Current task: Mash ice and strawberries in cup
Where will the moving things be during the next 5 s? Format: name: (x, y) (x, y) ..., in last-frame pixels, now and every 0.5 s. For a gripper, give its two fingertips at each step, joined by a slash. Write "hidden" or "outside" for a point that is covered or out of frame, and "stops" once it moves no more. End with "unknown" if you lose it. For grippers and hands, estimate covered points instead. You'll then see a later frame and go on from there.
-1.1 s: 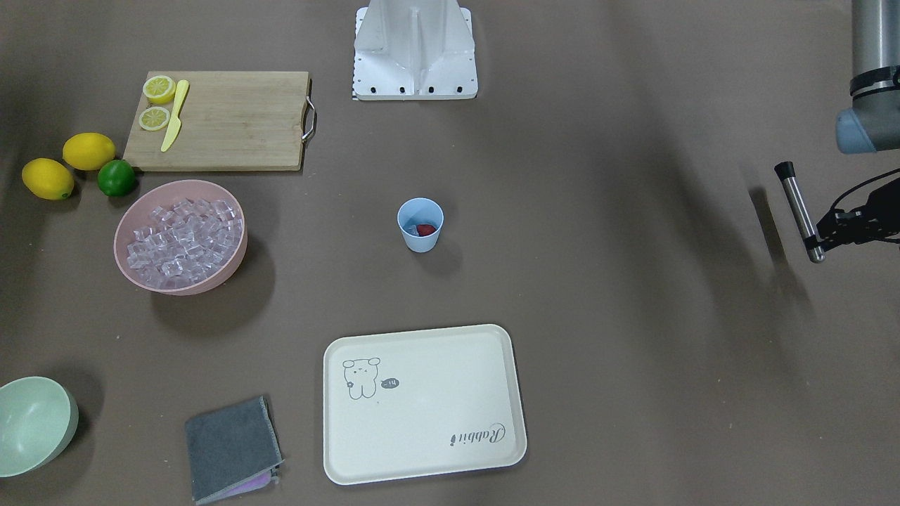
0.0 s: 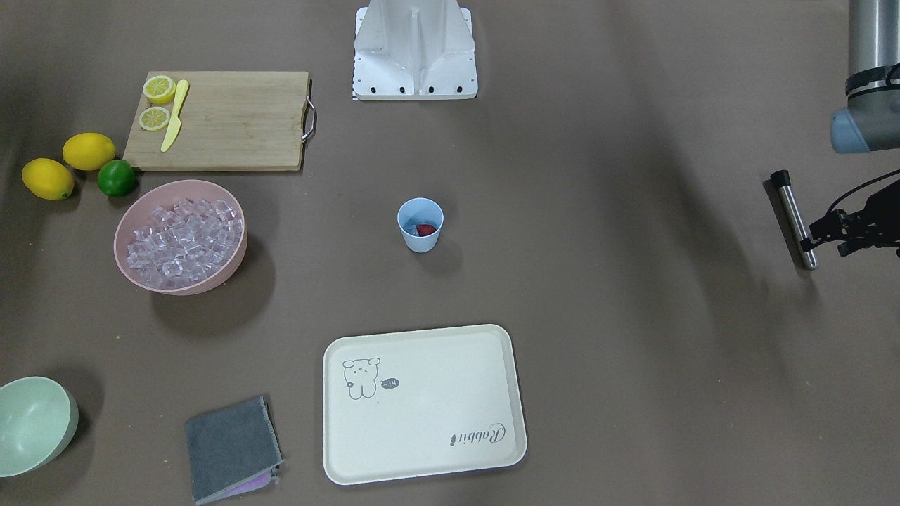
robot's left gripper: (835, 253)/(805, 248) (861, 258)/(818, 249) outside/(868, 253) outside outside outside outside outside outside outside outside

